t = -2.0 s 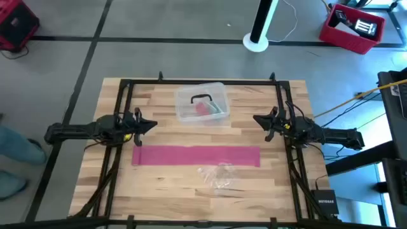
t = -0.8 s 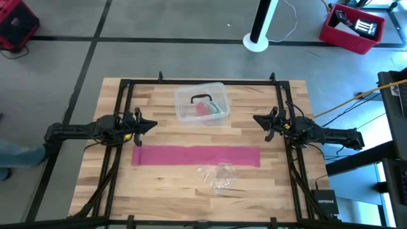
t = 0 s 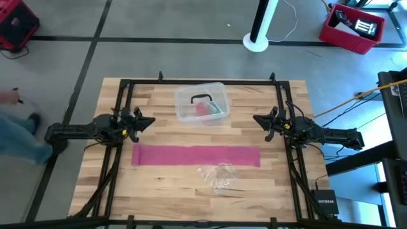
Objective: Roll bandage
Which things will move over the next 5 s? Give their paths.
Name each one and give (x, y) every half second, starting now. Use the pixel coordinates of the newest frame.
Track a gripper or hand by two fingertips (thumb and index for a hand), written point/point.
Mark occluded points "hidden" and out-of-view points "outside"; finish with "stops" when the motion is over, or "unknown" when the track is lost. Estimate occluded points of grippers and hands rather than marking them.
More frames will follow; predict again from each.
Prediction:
pink bandage: (196, 155) (196, 155) (196, 155) (196, 155) (196, 155) (196, 155) (196, 155) (196, 155) (197, 154) (200, 154) (206, 151)
human hand: (17, 94)/(20, 101) (17, 99)/(12, 107) (11, 42)/(10, 48) outside outside outside outside outside outside outside outside
robot's left gripper: (156, 120)/(156, 120) (157, 118)/(157, 118) (155, 143)/(155, 143) (138, 173)/(138, 173) (133, 166)/(137, 171) (132, 162)/(135, 167) (132, 163)/(135, 168) (132, 159)/(136, 164) (133, 155)/(136, 159) (141, 150)/(141, 150) (160, 142)/(160, 142)

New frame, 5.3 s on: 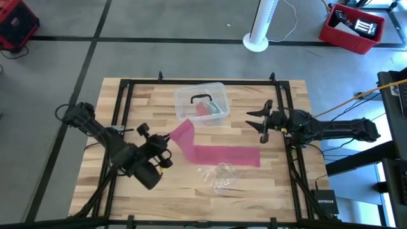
pink bandage: (211, 149) (217, 148) (220, 151) (220, 153) (220, 151) (219, 148) (218, 146) (218, 143) (219, 141) (222, 143) (218, 140)
robot's left gripper: (172, 135)/(172, 135) (185, 132)/(185, 132) (184, 137)/(184, 137) (183, 146)/(183, 146) (183, 136)/(183, 136) (188, 133)/(188, 133) (185, 126)/(185, 126) (184, 124)/(184, 124) (184, 115)/(184, 115) (194, 122)/(194, 122) (202, 137)/(202, 137)
robot's right gripper: (245, 122)/(246, 114) (232, 133)/(232, 123) (228, 138)/(225, 128) (227, 127)/(225, 115) (227, 139)/(223, 129) (215, 146)/(211, 137) (213, 148)/(210, 142) (217, 158)/(217, 157) (229, 163)/(229, 163) (230, 152)/(230, 152) (212, 120)/(212, 120)

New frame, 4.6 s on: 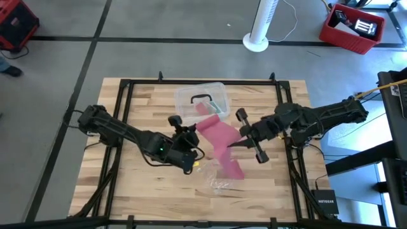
pink bandage: (223, 144) (217, 138) (216, 142) (215, 146) (215, 151) (218, 156) (220, 158) (220, 157) (220, 155) (221, 146) (219, 129)
human hand: outside outside outside outside outside outside (35, 75)/(33, 82) (23, 118)/(19, 127) (22, 154)/(17, 162) (30, 163)/(27, 167) outside
robot's left gripper: (197, 125)/(197, 125) (204, 141)/(204, 141) (207, 147)/(207, 147) (203, 153)/(203, 153) (205, 156)/(205, 156) (206, 154)/(206, 154) (207, 149)/(207, 149) (208, 149)/(208, 149) (208, 147)/(208, 147) (207, 148)/(207, 148) (208, 152)/(208, 152)
robot's right gripper: (226, 145)/(226, 145) (211, 114)/(211, 114) (204, 126)/(204, 118) (210, 135)/(210, 122) (217, 143)/(216, 130) (238, 146)/(236, 134) (241, 165)/(238, 153) (229, 161)/(227, 149) (224, 161)/(224, 159) (226, 145)/(225, 145) (222, 110)/(222, 110)

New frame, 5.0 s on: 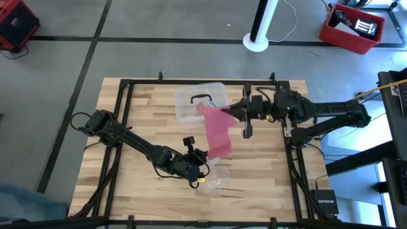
pink bandage: (219, 129) (230, 122) (226, 122) (226, 130) (228, 137) (230, 137) (231, 138) (231, 149) (230, 150) (227, 138) (227, 136)
human hand: outside (41, 176)/(42, 184) outside outside outside outside outside outside (13, 211)/(14, 218) outside outside
robot's left gripper: (208, 152)/(208, 152) (208, 150)/(208, 150) (215, 166)/(215, 166) (217, 171)/(217, 171) (218, 166)/(218, 166) (218, 165)/(218, 165) (218, 162)/(218, 162) (219, 162)/(219, 162) (218, 146)/(218, 146) (214, 129)/(214, 129) (215, 127)/(215, 127)
robot's right gripper: (222, 110)/(222, 110) (239, 93)/(239, 93) (220, 75)/(220, 75) (218, 78)/(218, 78) (222, 106)/(222, 104) (228, 107)/(230, 96) (237, 115)/(238, 104) (249, 114)/(248, 102) (257, 127)/(255, 114) (246, 137)/(244, 124) (233, 139)/(231, 126)

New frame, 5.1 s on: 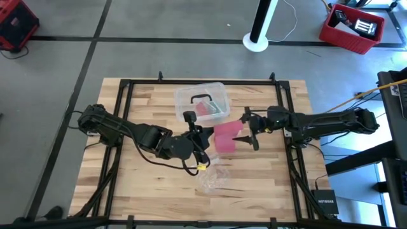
pink bandage: (227, 135) (228, 133) (227, 133) (225, 135) (226, 137) (227, 137) (227, 141) (228, 145) (229, 148) (229, 150) (227, 152)
robot's left gripper: (215, 126)/(215, 126) (216, 125)/(216, 125) (211, 120)/(211, 120) (200, 115)/(200, 115) (207, 119)/(207, 119) (211, 119)/(211, 119) (214, 133)/(214, 133) (211, 134)/(211, 134) (197, 145)/(199, 151) (208, 148)/(210, 154) (212, 148)/(213, 154)
robot's right gripper: (232, 139)/(229, 127) (225, 133)/(225, 131) (229, 150)/(229, 149) (233, 157)/(233, 157) (231, 153)/(231, 153) (226, 152)/(226, 152) (219, 128)/(219, 127) (219, 135)/(219, 134) (222, 143)/(222, 134) (223, 147)/(222, 138) (221, 149)/(220, 140)

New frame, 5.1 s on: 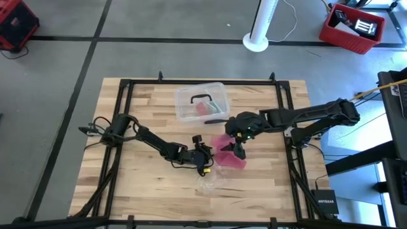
pink bandage: (227, 152) (228, 152) (230, 152) (231, 151) (231, 151) (230, 151) (227, 150) (225, 147) (226, 145) (227, 144) (230, 138)
human hand: outside outside outside outside outside outside (15, 178)/(14, 186) (16, 207)/(14, 215) outside outside outside
robot's left gripper: (212, 148)/(213, 154) (214, 147)/(216, 153) (216, 144)/(217, 149) (217, 142)/(219, 148) (219, 140)/(220, 146) (221, 145)/(222, 146) (213, 147)/(213, 147) (208, 142)/(208, 142) (208, 142)/(208, 142) (206, 148)/(206, 149) (197, 146)/(197, 146)
robot's right gripper: (221, 150)/(221, 141) (239, 139)/(241, 129) (241, 145)/(243, 136) (239, 149)/(241, 142) (236, 150)/(238, 142) (233, 152)/(235, 144) (237, 149)/(237, 140) (239, 143)/(238, 134) (222, 148)/(221, 139) (228, 129)/(228, 129) (246, 125)/(246, 125)

